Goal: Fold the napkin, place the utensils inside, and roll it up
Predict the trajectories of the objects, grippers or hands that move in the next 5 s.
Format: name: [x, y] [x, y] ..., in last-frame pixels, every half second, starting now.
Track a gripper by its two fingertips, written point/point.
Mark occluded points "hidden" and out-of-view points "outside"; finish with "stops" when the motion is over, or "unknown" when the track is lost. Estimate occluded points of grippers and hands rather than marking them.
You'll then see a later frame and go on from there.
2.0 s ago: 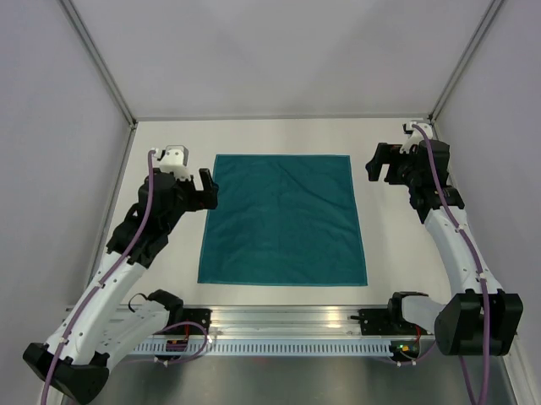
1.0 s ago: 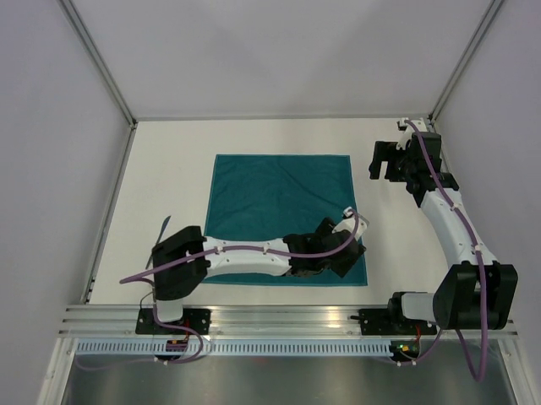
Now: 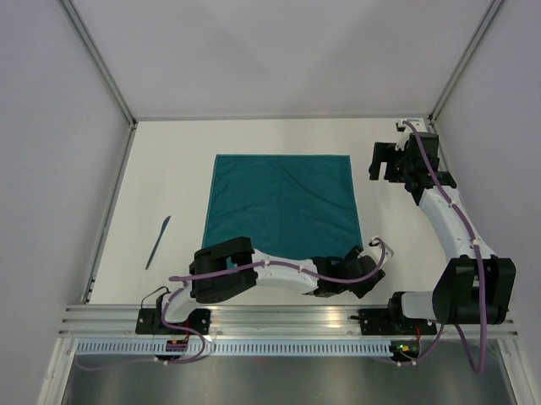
teal cloth napkin: [282, 221] [283, 221] [285, 224] [279, 219] [274, 214] [266, 207] [261, 202] [259, 200] [259, 199] stops
robot's left gripper: [357, 269]/[369, 283] [361, 273]/[366, 279] [362, 276]/[362, 276] [361, 260]/[361, 260] [324, 218]/[324, 218] [287, 190]/[287, 190] [264, 176]/[264, 176] [251, 161]/[251, 161] [244, 158]/[244, 158] [238, 154]/[238, 154] [237, 152]/[237, 152]

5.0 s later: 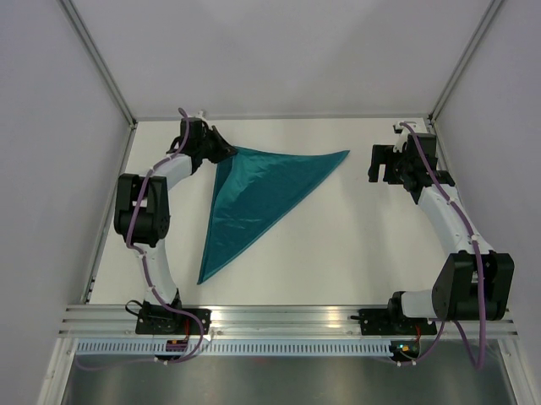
robot's left gripper: [237, 151]/[237, 151] [234, 149]/[234, 149] [233, 152]/[233, 152] [215, 158]/[227, 148] [179, 189]/[193, 176] [162, 246]/[172, 229] [160, 256]/[167, 238] [157, 248]/[162, 230] [155, 239]/[159, 221] [156, 228]/[160, 213] [156, 222]/[163, 207]
robot's right gripper: [370, 172]/[398, 172] [370, 172]/[398, 172] [370, 172]/[398, 172] [369, 172]/[397, 172] [362, 176]/[388, 176] [358, 179]/[383, 179] stops

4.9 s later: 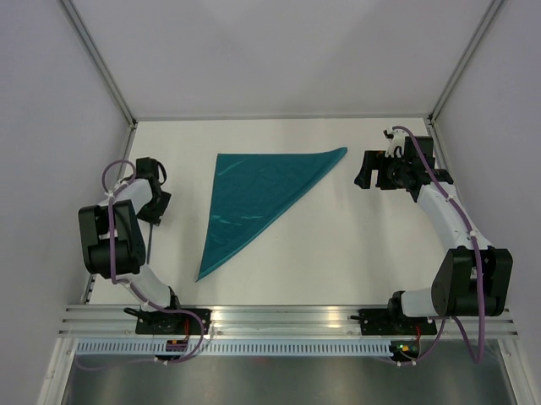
dark blue knife: [150, 235] [150, 235] [150, 235] [152, 234] [159, 226] [160, 229] [162, 231] [163, 231] [166, 226] [178, 200] [240, 182]
robot's left gripper: [158, 223]/[164, 208] [134, 223]/[145, 207] [141, 229]/[154, 218] [147, 221]/[153, 217] [151, 215]/[153, 214] [154, 216]/[160, 211] [157, 229]/[164, 223] [161, 231]/[164, 228] [164, 227]/[164, 227] [170, 198]/[170, 198] [246, 178]/[246, 178]

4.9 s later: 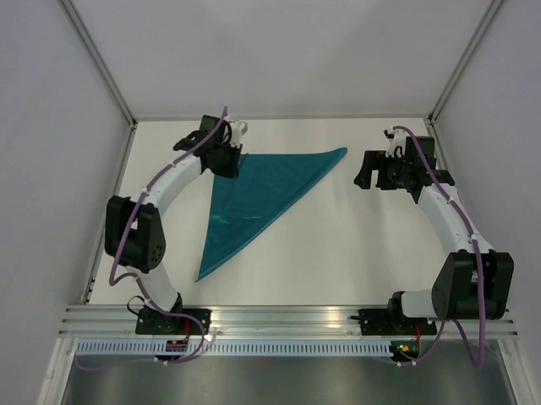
dark blue knife: [237, 179] [263, 206] [272, 209] [278, 212] [279, 213] [280, 213] [281, 213] hidden hidden [281, 213] [281, 213]
robot's left gripper: [236, 175]/[236, 175] [273, 198]/[273, 198] [282, 205]/[282, 205] [284, 207]/[284, 207] [286, 208]/[286, 208] [287, 208]/[287, 208] [286, 207]/[288, 209] [280, 181]/[290, 187] [195, 132]/[213, 131] [181, 144]/[200, 140] [177, 150]/[196, 146]
robot's right gripper: [356, 180]/[380, 179] [357, 180]/[381, 179] [357, 181]/[381, 180] [357, 181]/[381, 180] [357, 181]/[381, 180] [357, 181]/[381, 180] [357, 181]/[381, 180] [349, 181]/[372, 178] [266, 217]/[277, 195] [230, 280]/[230, 258] [215, 283]/[215, 265]

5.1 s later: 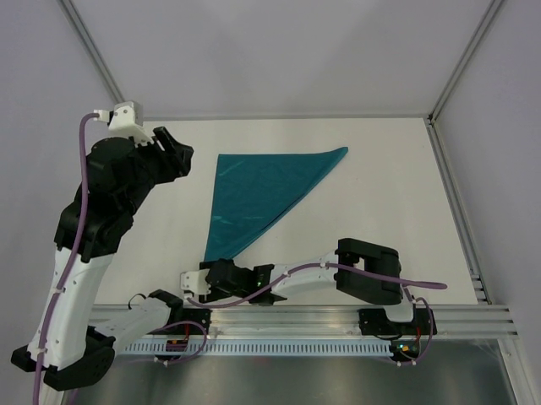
teal cloth napkin: [257, 194] [257, 194] [257, 194] [257, 193] [260, 190] [264, 186] [268, 183] [272, 180] stops
robot's left gripper: [172, 152]/[191, 148] [168, 155]/[187, 151] [168, 159]/[187, 154] [169, 161]/[188, 157] [173, 162]/[192, 158] [189, 157]/[207, 154] [203, 154]/[220, 152] [212, 157]/[228, 155] [218, 158]/[234, 157] [221, 160]/[237, 159] [223, 163]/[239, 162]
robot's right gripper: [211, 283]/[211, 265] [206, 286]/[206, 270] [206, 277]/[206, 275] [206, 272]/[206, 272] [209, 245]/[209, 245] [243, 206]/[243, 206] [281, 186]/[281, 186] [293, 182]/[293, 182] [300, 181]/[300, 181] [307, 185]/[307, 185] [304, 165]/[320, 156]

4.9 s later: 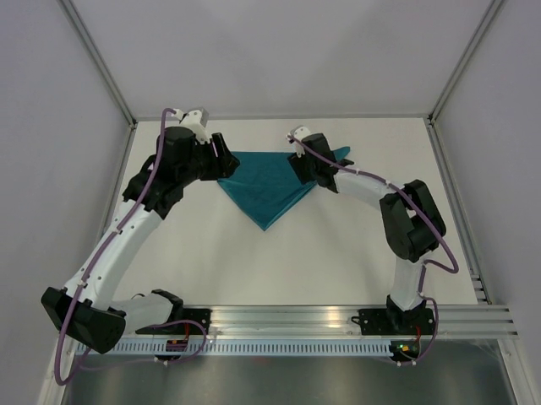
teal cloth napkin: [275, 179] [275, 179] [275, 179] [275, 179] [275, 179] [267, 184] [260, 186] [256, 186] stops
robot's left gripper: [223, 163]/[238, 161] [229, 170]/[244, 168] [230, 170]/[245, 168] [230, 172]/[245, 171] [230, 173]/[245, 171] [228, 173]/[243, 172] [212, 167]/[228, 163] stops
robot's right gripper: [302, 172]/[317, 163] [352, 140]/[366, 143] [345, 146]/[356, 153] [342, 149]/[350, 156] [340, 154]/[341, 155] [328, 155]/[328, 155] [294, 179]/[294, 179] [274, 195]/[274, 195] [261, 206]/[261, 206] [258, 215]/[259, 212] [257, 210]/[262, 199]

